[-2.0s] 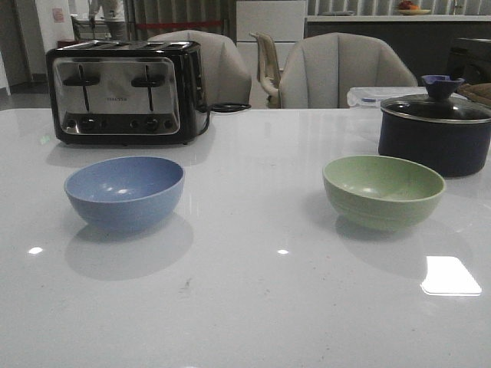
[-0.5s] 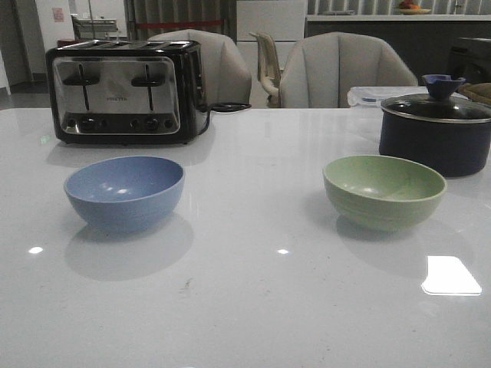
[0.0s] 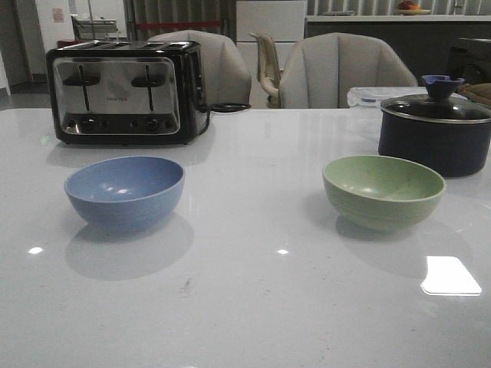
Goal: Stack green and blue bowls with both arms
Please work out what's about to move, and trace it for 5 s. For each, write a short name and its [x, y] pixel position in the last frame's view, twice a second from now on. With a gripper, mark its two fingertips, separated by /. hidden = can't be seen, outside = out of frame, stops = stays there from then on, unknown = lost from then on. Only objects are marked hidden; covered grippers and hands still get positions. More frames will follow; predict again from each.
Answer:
green bowl: [384, 192] [384, 192] [384, 192] [384, 192] [384, 192] [384, 192] [378, 188] [347, 169] [265, 174] [263, 204] [262, 217]
robot's right gripper: outside outside outside [485, 166]/outside [422, 161]/[467, 166] [404, 197]/[446, 203] [418, 204]/[434, 206] [377, 164]/[392, 165] [296, 184]/[310, 184] [292, 216]/[314, 215] [291, 148]/[324, 147]

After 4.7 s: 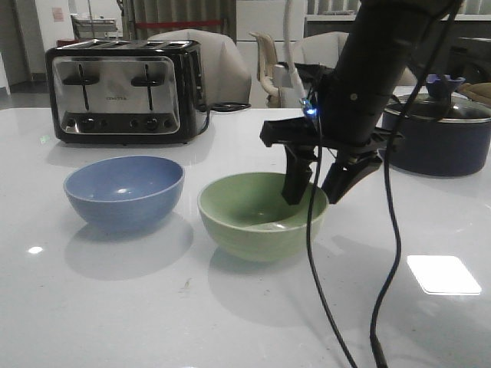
blue bowl: [124, 194] [124, 194] [124, 194] [124, 194] [124, 194] [124, 194] [124, 194] [120, 196] [110, 138] [150, 93] [228, 129]
robot's left gripper: outside outside outside outside outside [42, 128]/[83, 141] [73, 190]/[107, 204] [87, 193]/[97, 197] [54, 110]/[64, 114] [96, 70]/[107, 72] [202, 128]/[212, 130]
robot's right gripper: [286, 210]/[319, 210] [329, 108]/[365, 107] [464, 114]/outside outside outside stops

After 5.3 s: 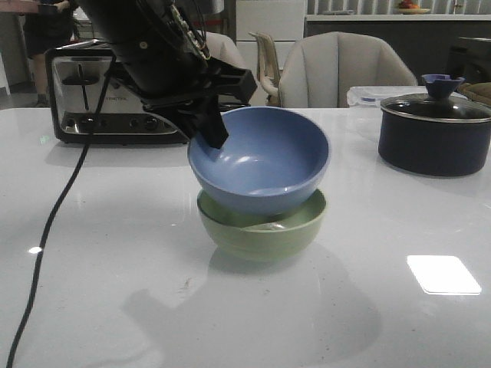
blue bowl: [259, 161] [261, 194] stops
robot's left gripper: [219, 151]/[229, 153] [219, 176]/[242, 181] [201, 127]/[241, 136] [91, 10]/[140, 16] outside outside outside outside outside outside outside

